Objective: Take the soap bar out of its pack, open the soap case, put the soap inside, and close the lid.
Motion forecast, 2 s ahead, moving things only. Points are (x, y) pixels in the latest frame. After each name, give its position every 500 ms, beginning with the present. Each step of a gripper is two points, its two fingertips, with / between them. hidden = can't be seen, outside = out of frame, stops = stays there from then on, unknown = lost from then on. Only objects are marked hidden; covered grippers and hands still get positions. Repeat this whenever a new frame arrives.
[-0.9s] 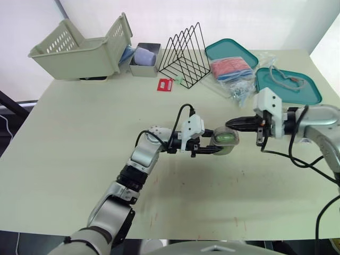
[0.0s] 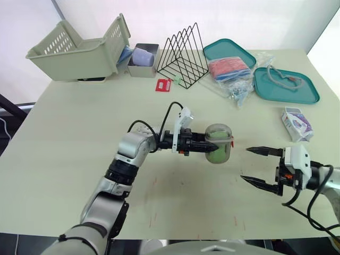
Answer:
translucent soap case with green soap: (218, 143) (212, 161) stops
left gripper: (219, 147)/(217, 139) (214, 156)/(211, 159) (218, 161)/(212, 160) (195, 156)/(190, 153) (180, 146)/(169, 129)
right gripper: (240, 176)/(245, 149) (247, 177)/(253, 151) (247, 173)/(254, 146) (246, 171)/(253, 146) (250, 161)/(261, 139)

